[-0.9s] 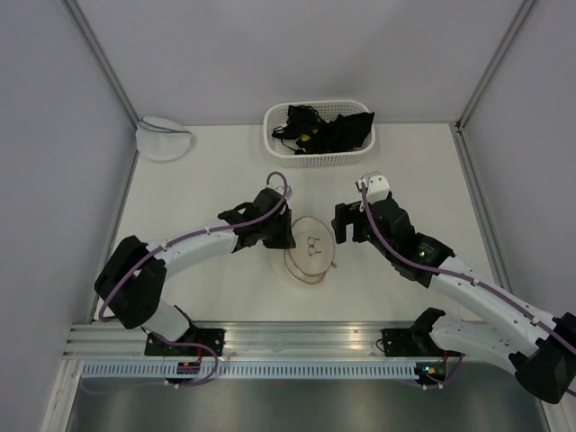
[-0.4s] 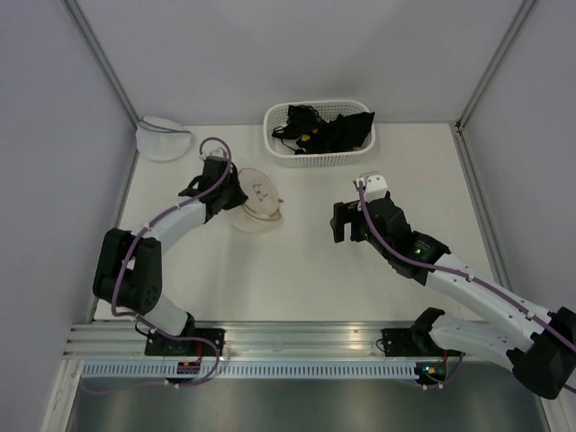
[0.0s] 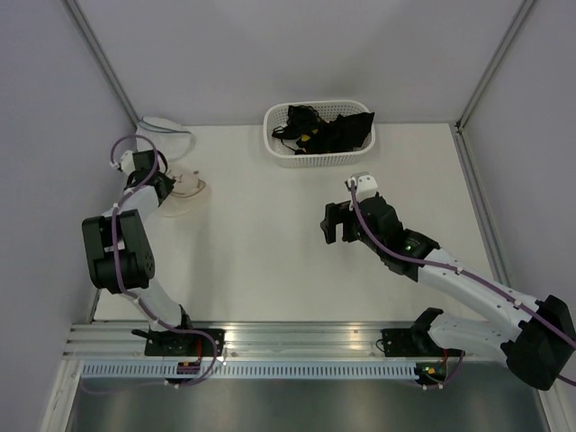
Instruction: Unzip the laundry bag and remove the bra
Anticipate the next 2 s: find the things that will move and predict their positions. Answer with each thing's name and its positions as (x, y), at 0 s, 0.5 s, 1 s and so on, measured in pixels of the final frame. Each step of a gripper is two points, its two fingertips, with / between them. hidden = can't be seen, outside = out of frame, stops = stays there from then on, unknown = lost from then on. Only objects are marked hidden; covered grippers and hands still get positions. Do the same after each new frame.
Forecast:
beige round laundry bag: (183, 191) (162, 175) (157, 168) stops
robot's left gripper: (168, 188)/(168, 188) (149, 178)/(149, 178) (144, 171)/(154, 148) (172, 179)/(184, 156) (274, 224)/(293, 223)
robot's right gripper: (322, 224)/(350, 215) (316, 229)/(343, 220) (320, 228)/(347, 220) (320, 224)/(347, 217) (339, 210)/(368, 208)

